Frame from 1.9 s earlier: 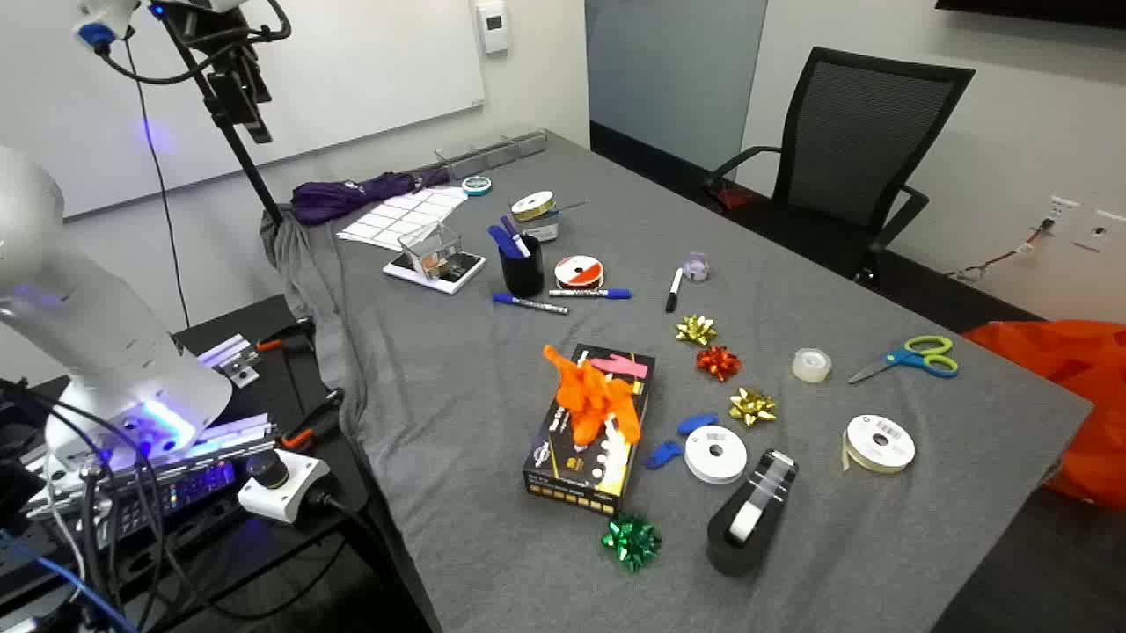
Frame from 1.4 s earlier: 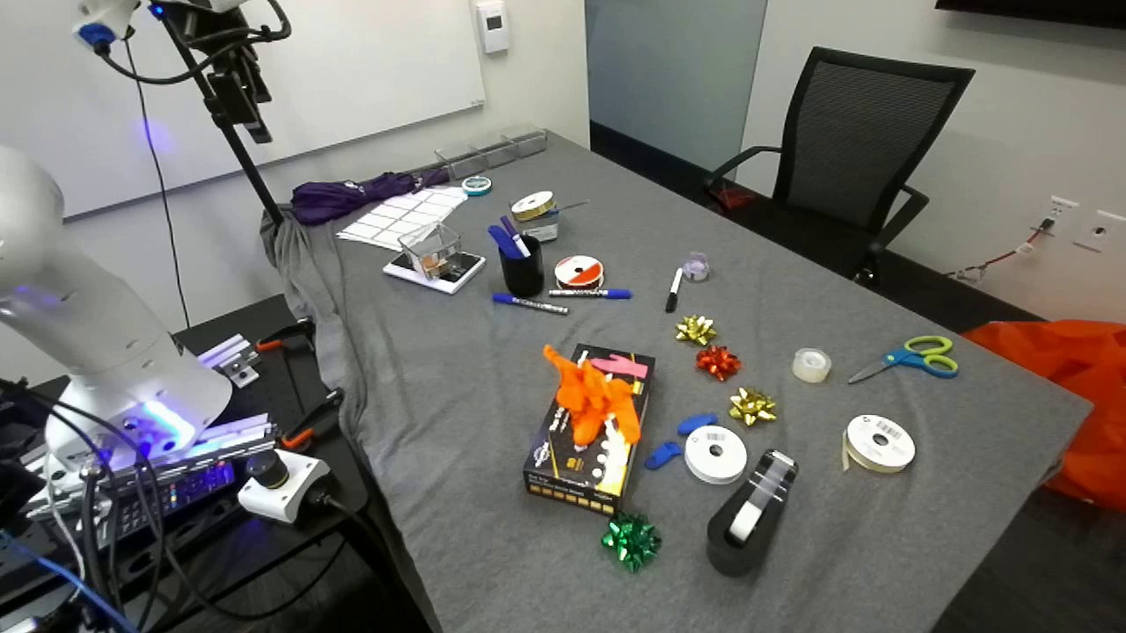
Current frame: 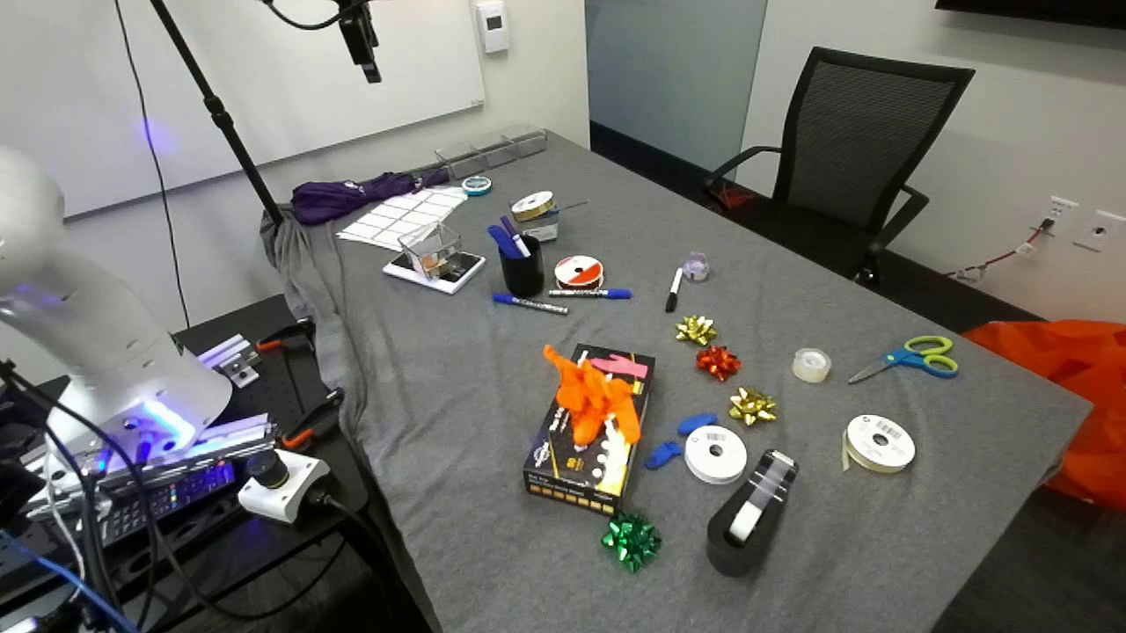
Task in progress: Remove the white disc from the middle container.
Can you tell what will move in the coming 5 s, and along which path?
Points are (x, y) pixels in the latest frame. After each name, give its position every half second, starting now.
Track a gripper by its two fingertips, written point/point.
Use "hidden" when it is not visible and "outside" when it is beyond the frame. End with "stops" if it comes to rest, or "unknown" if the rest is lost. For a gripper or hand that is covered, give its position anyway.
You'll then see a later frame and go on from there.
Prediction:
gripper: (377, 79)/(373, 46) (433, 66)/(416, 42) (440, 64)/(422, 40) (483, 95)/(460, 73) (528, 144)/(503, 118) (526, 170)/(503, 138) (537, 175)/(513, 144) (542, 179)/(517, 149) (550, 190)/(526, 159) (553, 208)/(531, 173) (557, 215)/(537, 183)

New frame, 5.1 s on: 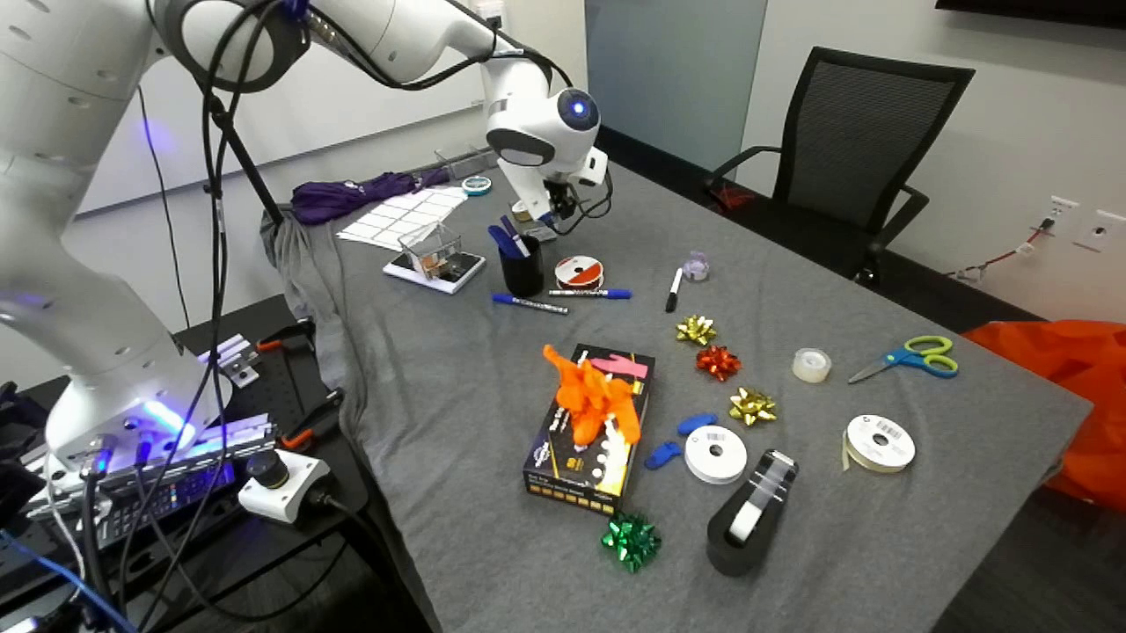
gripper: (558, 215)/(537, 184) (556, 220)/(536, 189) (560, 225)/(538, 195) (559, 229)/(538, 199) (556, 212)/(536, 184) (554, 206)/(539, 185) (556, 216)/(535, 186) (544, 221)/(530, 200) (541, 214)/(535, 205) (541, 206)/(540, 205) (538, 201)/(537, 200)

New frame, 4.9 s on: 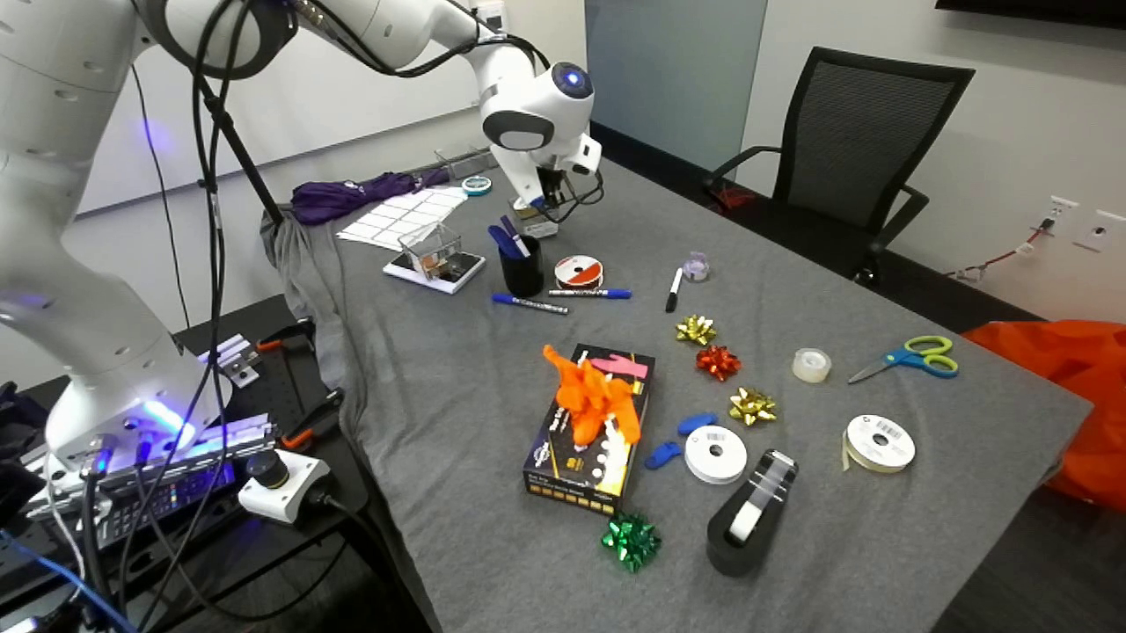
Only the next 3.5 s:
white ribbon spool with gold ribbon: (531, 200) hidden (501, 167) (493, 231) (485, 295) (479, 347) stops
gripper: (540, 204)/(540, 204) (526, 178)/(526, 177) (511, 162)/(510, 162) (483, 206)/(482, 206) (476, 282)/(476, 281) (501, 324)/(484, 311) (536, 315)/(497, 291) (562, 292)/(517, 276)

